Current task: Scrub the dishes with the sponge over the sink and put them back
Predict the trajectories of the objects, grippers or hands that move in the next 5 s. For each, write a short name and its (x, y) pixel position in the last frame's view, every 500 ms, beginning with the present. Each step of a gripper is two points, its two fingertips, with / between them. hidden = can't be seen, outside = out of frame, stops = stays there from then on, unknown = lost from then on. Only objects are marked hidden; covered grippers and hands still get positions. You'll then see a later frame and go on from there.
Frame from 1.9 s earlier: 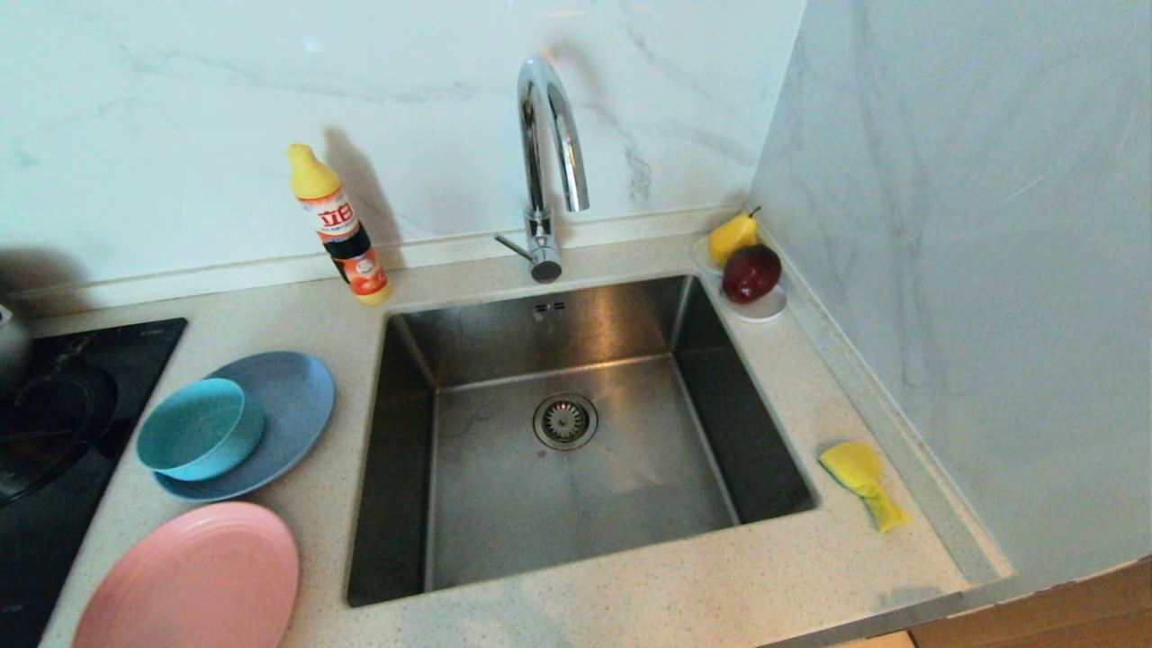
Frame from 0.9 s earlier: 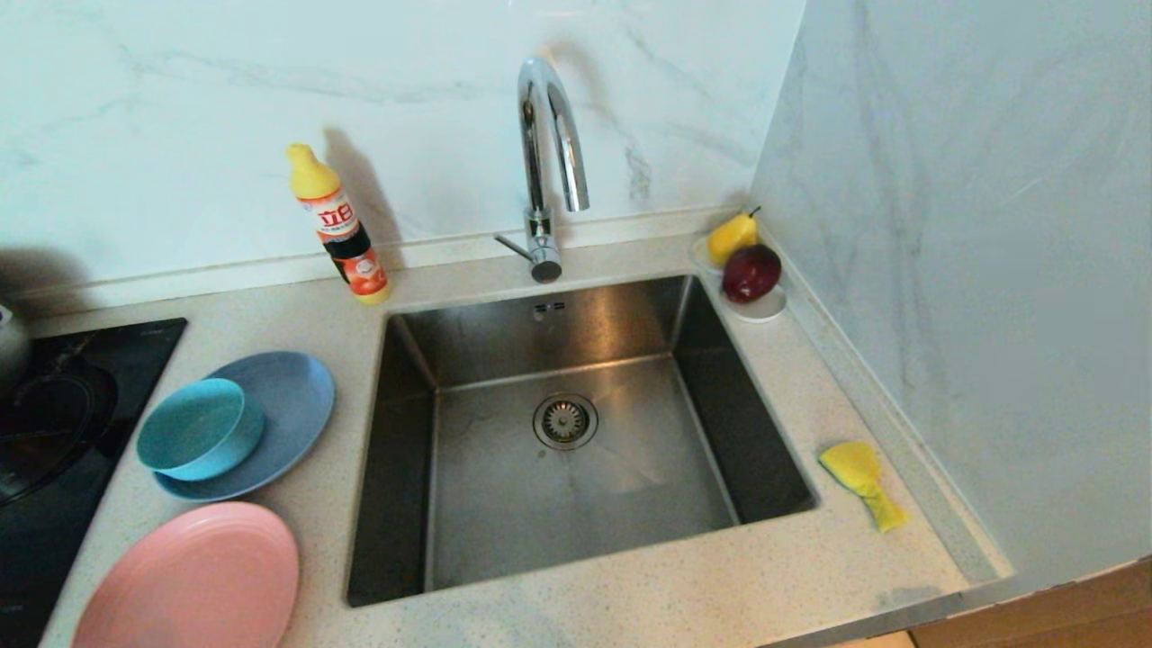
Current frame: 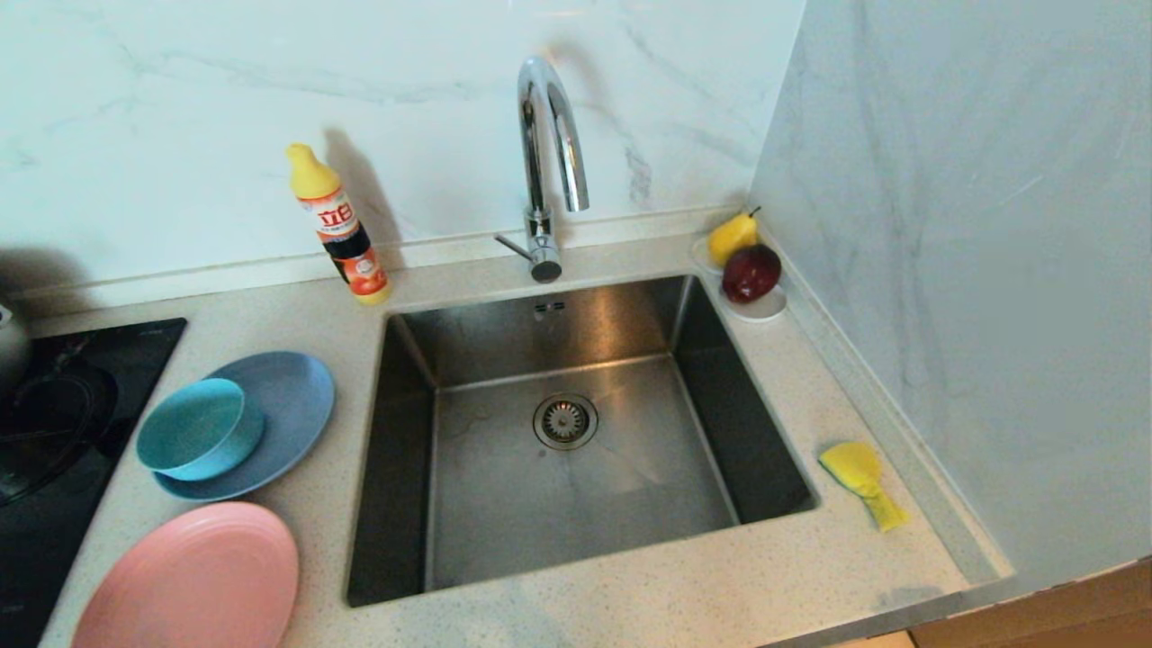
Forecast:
robot's left gripper: outside outside (122, 323)/(124, 323) (254, 285)/(256, 285) (275, 295)/(312, 292) (275, 307)/(344, 299) (275, 297)/(353, 285) (284, 284)/(362, 269) (296, 274)/(371, 259) (307, 267)/(379, 252) (314, 257)/(384, 242)

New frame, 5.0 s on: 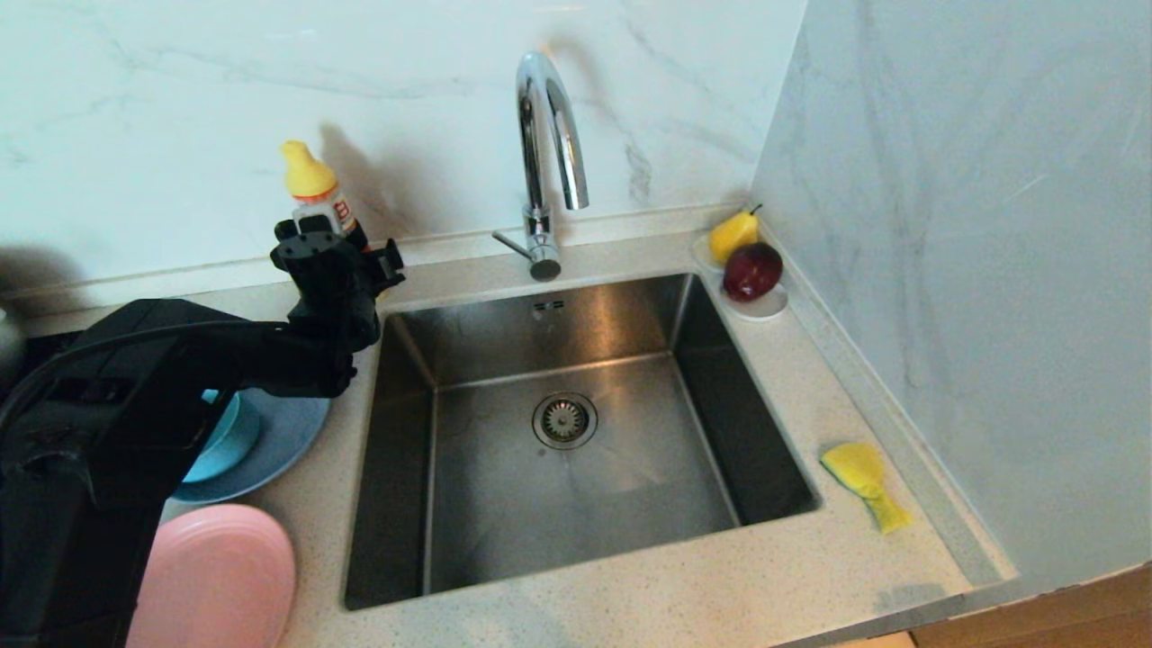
yellow dish soap bottle: (338, 225) (338, 225) (340, 224) (343, 224) (331, 208) (284, 152) (232, 102) (175, 59) (143, 19) (181, 25) (303, 17)
robot's left gripper: (314, 257)/(384, 242) (318, 255)/(387, 240) (319, 255)/(388, 241) (335, 250)/(372, 242) (336, 246)/(370, 239) (300, 201)/(337, 191) (234, 136)/(281, 125) (164, 82)/(225, 72) (170, 61)/(237, 58) (216, 54)/(282, 62) (326, 32)/(390, 66)

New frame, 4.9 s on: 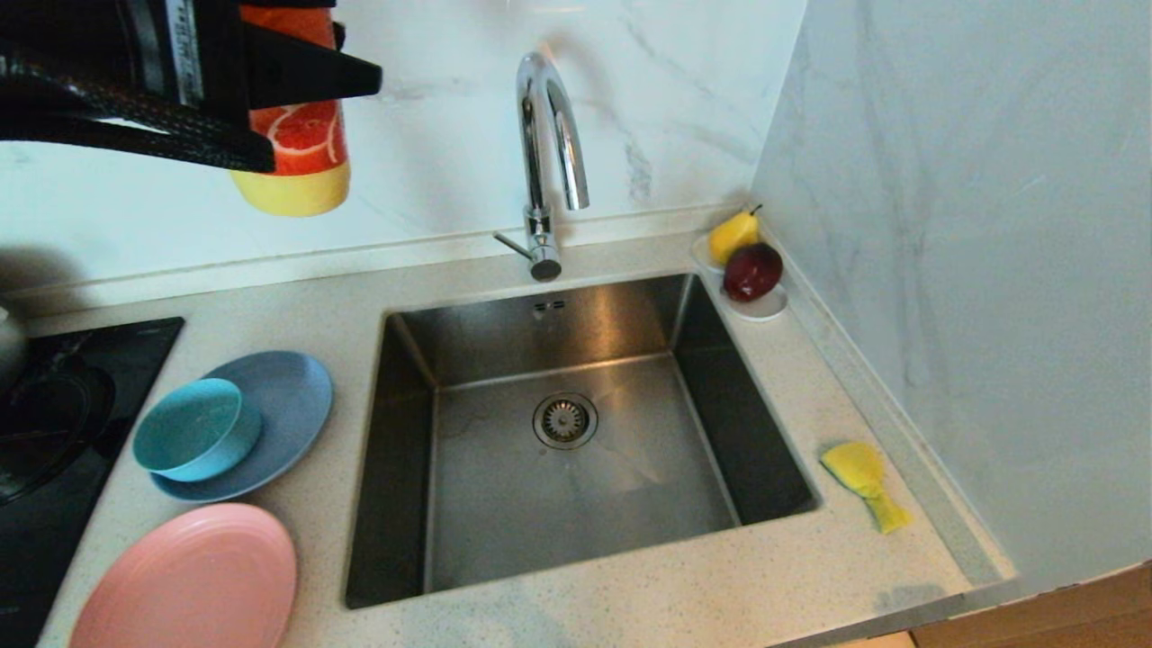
yellow dish soap bottle: (279, 18) (458, 14) (597, 37) (726, 78) (845, 160) (880, 320) (853, 389) (820, 430) (795, 453) (779, 469) (779, 477)
robot's left gripper: (307, 38)/(372, 69) (455, 24)/(518, 66) (582, 39)/(644, 87) (670, 112)/(727, 166) (715, 201)/(759, 260) (732, 302)/(765, 363) (725, 358)/(749, 417) (708, 395)/(725, 448) (706, 426)/(718, 475) (704, 433)/(713, 479) (710, 442)/(715, 486)

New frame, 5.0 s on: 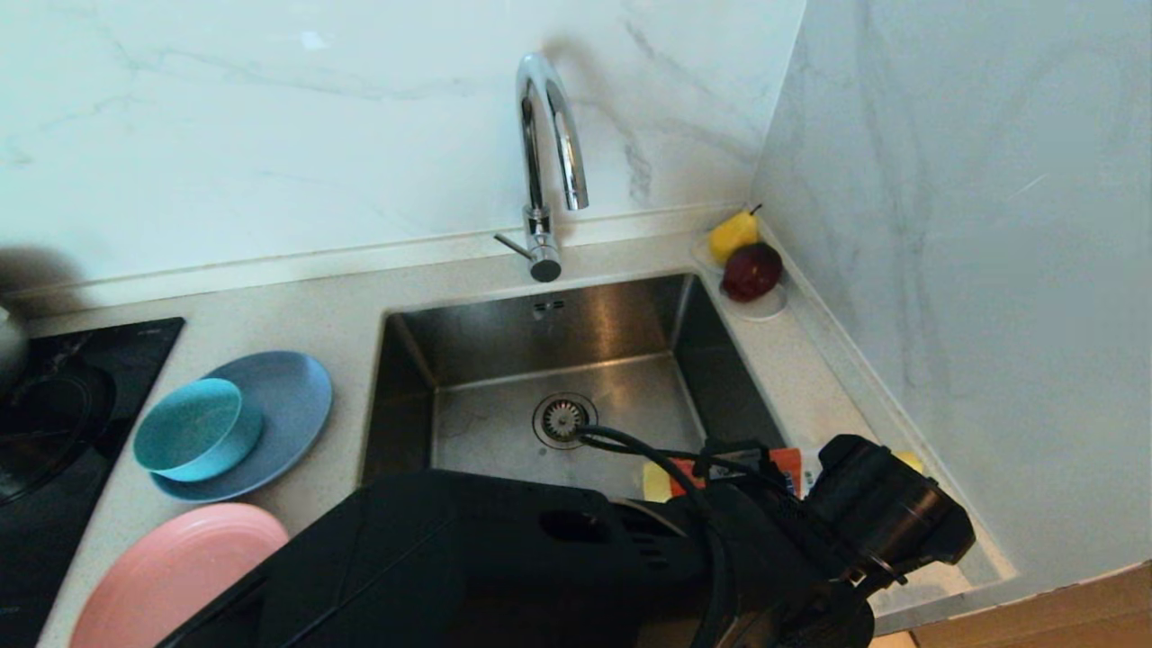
yellow dish soap bottle: (779, 477) (770, 486) (769, 493) (766, 497) (764, 496) (753, 487) (752, 480) (754, 475) (757, 470) (760, 466) (763, 458)
robot's left gripper: (710, 442)/(715, 486) (704, 448)/(706, 491) (707, 455)/(709, 496) (704, 461)/(705, 502) (701, 458)/(702, 498) (688, 449)/(690, 487) (686, 444)/(687, 482) (707, 438)/(711, 476) (709, 431)/(707, 469) (704, 428)/(702, 465) (707, 420)/(706, 457)

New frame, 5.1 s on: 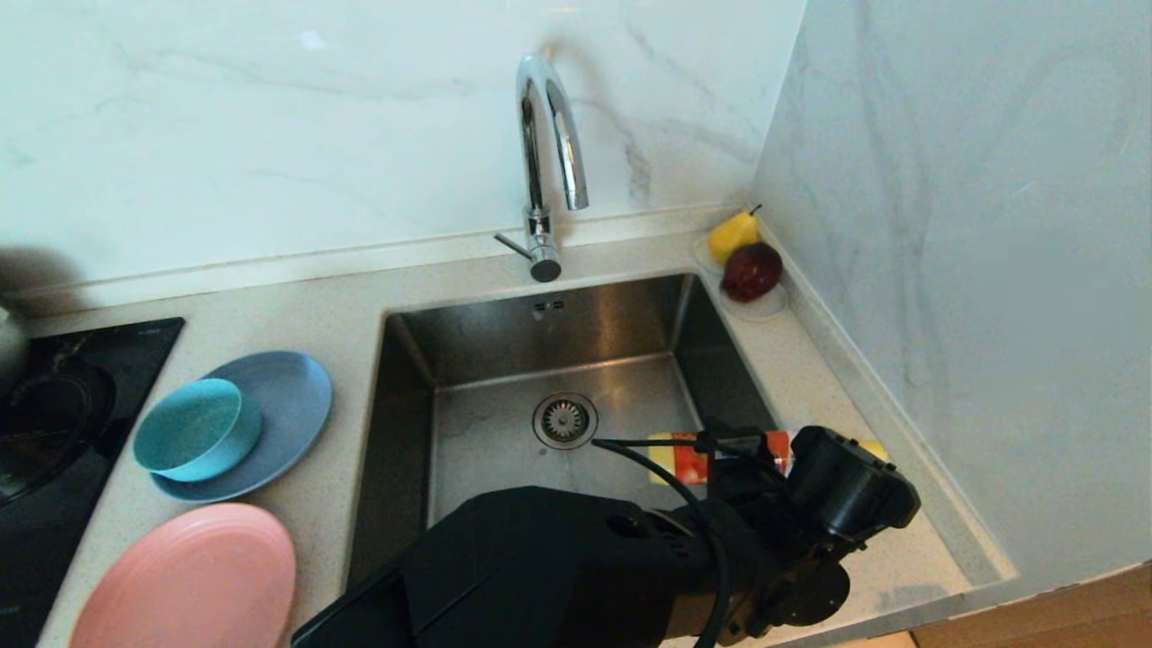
yellow dish soap bottle: (763, 457) (763, 461) (761, 461) (756, 459) (756, 458) (758, 456) (760, 454) (764, 444) (780, 368) (796, 237) (750, 94)
robot's left gripper: (707, 419)/(706, 456) (707, 422)/(705, 460) (707, 423)/(704, 460) (701, 421)/(698, 458) (700, 420)/(699, 457) (700, 420)/(698, 457) (701, 420)/(699, 457) (705, 413)/(707, 450) (701, 359)/(720, 395) (713, 264)/(755, 297) (688, 135)/(749, 162)

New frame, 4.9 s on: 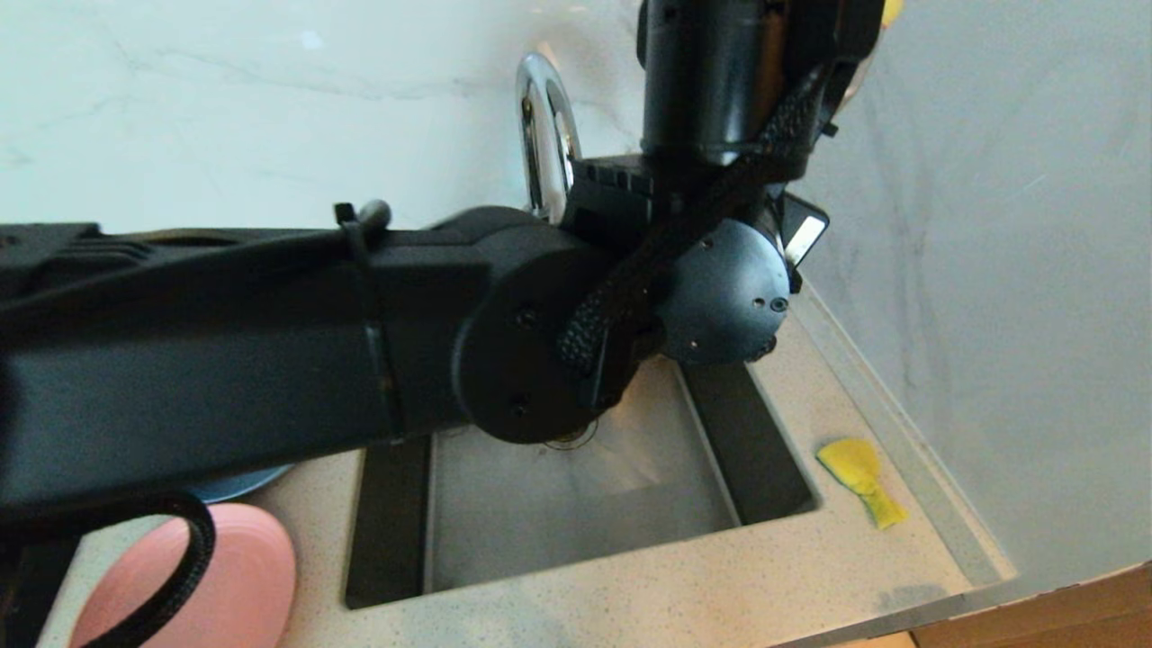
yellow dish soap bottle: (770, 122) (698, 22) hidden hidden (12, 26) (23, 96) (112, 125) (211, 156) (297, 185) (328, 204) (337, 215)
robot's left gripper: (696, 168)/(752, 198) (656, 51)/(728, 70) outside outside outside outside/(19, 92) (86, 179)/(140, 162) (220, 214)/(263, 201) (295, 234)/(333, 222) (318, 243)/(353, 233) (327, 257)/(361, 247)

